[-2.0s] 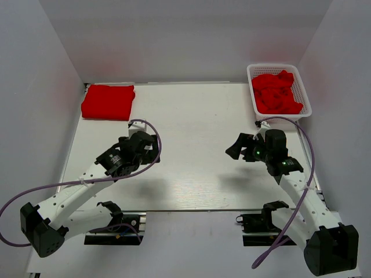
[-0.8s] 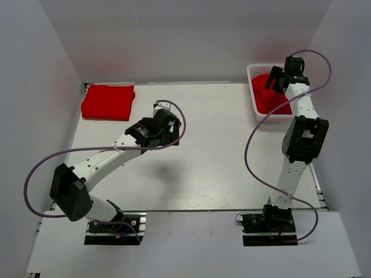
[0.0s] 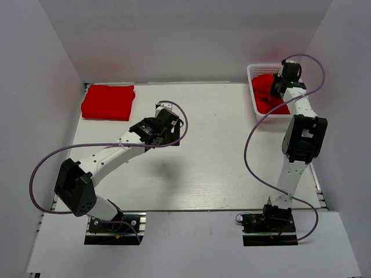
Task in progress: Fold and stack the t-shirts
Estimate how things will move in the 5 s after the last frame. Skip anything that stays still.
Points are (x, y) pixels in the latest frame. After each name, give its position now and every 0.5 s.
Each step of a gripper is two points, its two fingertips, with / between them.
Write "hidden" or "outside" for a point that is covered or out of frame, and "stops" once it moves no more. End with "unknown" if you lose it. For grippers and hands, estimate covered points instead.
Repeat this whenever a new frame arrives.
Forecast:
red t-shirt: (274, 90) (278, 72) (281, 61) (252, 66) (215, 103) (198, 148) (197, 152) stops
robot's left gripper: (154, 139)/(174, 140) (150, 135)/(171, 135) (142, 135)/(164, 135) (129, 134)/(151, 132) (122, 138)/(145, 135) (128, 146)/(150, 143) (132, 151)/(153, 149) (145, 149)/(166, 150) (174, 164)/(191, 171) (184, 164)/(193, 168) (184, 164)/(184, 164)
robot's right gripper: (273, 93)/(273, 93) (303, 40)/(303, 40) (307, 2)/(307, 2) outside (225, 37)/(225, 37) (202, 151)/(211, 148) (223, 126)/(240, 123) (232, 135)/(250, 134) (229, 159)/(246, 160) (226, 162)/(243, 163) (224, 164)/(239, 165)

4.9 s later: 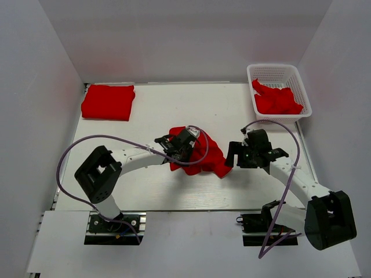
red t-shirt: (197, 152) (197, 152) (197, 152) (197, 152) (198, 151) (204, 139) (187, 115) (188, 118) (183, 140) (179, 151) (179, 151)
robot's left gripper: (186, 164)/(186, 164) (182, 161)/(188, 163) (179, 164)/(192, 169) (187, 167)/(187, 167) (186, 158)/(186, 158) (161, 131)/(161, 131) (120, 105)/(120, 105) (102, 83)/(102, 83) (154, 91)/(154, 91) (142, 103)/(158, 104) (140, 129)/(158, 128)
robot's right gripper: (225, 164)/(240, 165) (224, 167)/(238, 168) (223, 167)/(237, 168) (220, 166)/(233, 168) (224, 167)/(224, 167) (252, 125)/(252, 125) (295, 89)/(295, 89) (325, 81)/(325, 81) (259, 111)/(259, 111) (229, 124)/(247, 125) (222, 136)/(238, 133)

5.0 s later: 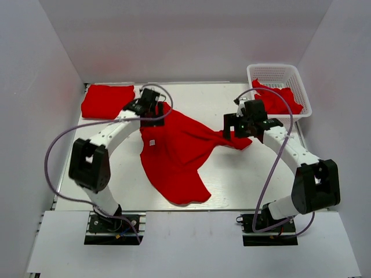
red t-shirt: (179, 151) (179, 151) (179, 151) (179, 151) (179, 150) (180, 148) (184, 137) (187, 126) (187, 121) stops
robot's left gripper: (140, 125)/(158, 124) (146, 164)/(164, 162) (147, 161)/(164, 158) (147, 164)/(164, 161) (152, 162)/(156, 162) (153, 161)/(153, 161) (150, 155)/(150, 155) (144, 144)/(144, 144) (138, 137)/(147, 138) (134, 121)/(153, 121) (148, 164)/(166, 164)
robot's right gripper: (222, 135)/(238, 133) (200, 151)/(212, 142) (182, 161)/(193, 150) (182, 161)/(190, 153) (186, 155)/(186, 155) (196, 131)/(196, 131) (219, 90)/(219, 90) (236, 75)/(236, 75) (227, 63)/(237, 59) (222, 74)/(239, 68) (226, 121)/(243, 120)

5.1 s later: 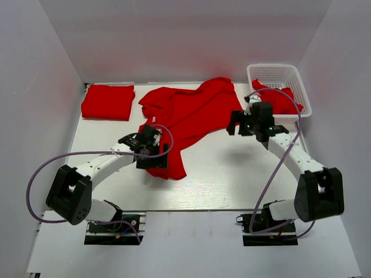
red t-shirt: (187, 121) (187, 121) (187, 120) (185, 120) (184, 120) (184, 120) (184, 119) (191, 113) (192, 127) (191, 81) (183, 90)
robot's left gripper: (150, 168)/(167, 168) (156, 173)/(170, 172) (160, 169)/(160, 169) (133, 164)/(133, 164) (133, 164)/(133, 164) (132, 164)/(132, 164) (132, 159)/(132, 159) (112, 107)/(112, 107) (112, 67)/(112, 67) (127, 34)/(127, 34) (123, 115)/(123, 115)
robot's right gripper: (227, 128)/(243, 128) (228, 132)/(245, 132) (231, 135)/(247, 137) (232, 138)/(248, 140) (228, 143)/(240, 144) (226, 136)/(238, 137) (231, 128)/(231, 128) (253, 87)/(253, 87) (260, 67)/(260, 67) (247, 41)/(247, 41) (250, 99)/(250, 99)

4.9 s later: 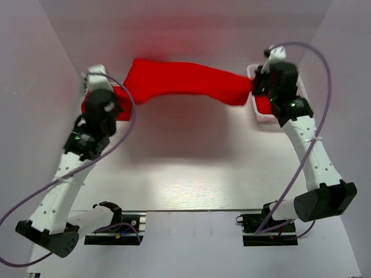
red t-shirt: (183, 81) (185, 136) (184, 138) (183, 138) stops
robot's left gripper: (114, 97)/(114, 97) (115, 163)/(136, 158) (130, 135)/(150, 133) (133, 123)/(150, 122) (132, 132)/(148, 128) (132, 139)/(148, 134) (127, 133)/(145, 127) (123, 185)/(141, 175) (131, 188)/(142, 181) (139, 188)/(139, 188) (140, 197)/(140, 197)
robot's right gripper: (253, 82)/(253, 82) (240, 144)/(258, 143) (231, 137)/(248, 137) (224, 125)/(240, 125) (221, 119)/(237, 120) (221, 115)/(236, 115) (221, 111)/(237, 111) (230, 140)/(247, 140) (235, 144)/(253, 148) (237, 149)/(254, 155) (240, 154)/(257, 160)

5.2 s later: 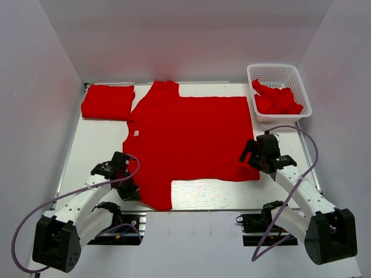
red t-shirt: (184, 141) (184, 141) (184, 141) (184, 141) (185, 141) (186, 138) (186, 130) (188, 126) stops
robot's left gripper: (140, 199)/(140, 199) (140, 198)/(140, 198) (140, 197)/(140, 197) (140, 196)/(140, 196) (141, 189)/(141, 189) (146, 168)/(146, 168) (149, 144)/(149, 144) (146, 132)/(146, 132) (141, 126)/(141, 126) (142, 125)/(142, 125) (135, 124)/(149, 116)
robot's right gripper: (241, 158)/(257, 166) (244, 169)/(259, 179) (248, 173)/(261, 182) (248, 174)/(261, 183) (252, 177)/(252, 177) (252, 170)/(252, 170) (253, 155)/(253, 155) (256, 144)/(256, 144) (254, 138)/(254, 138) (252, 133)/(252, 133) (240, 123)/(253, 126)

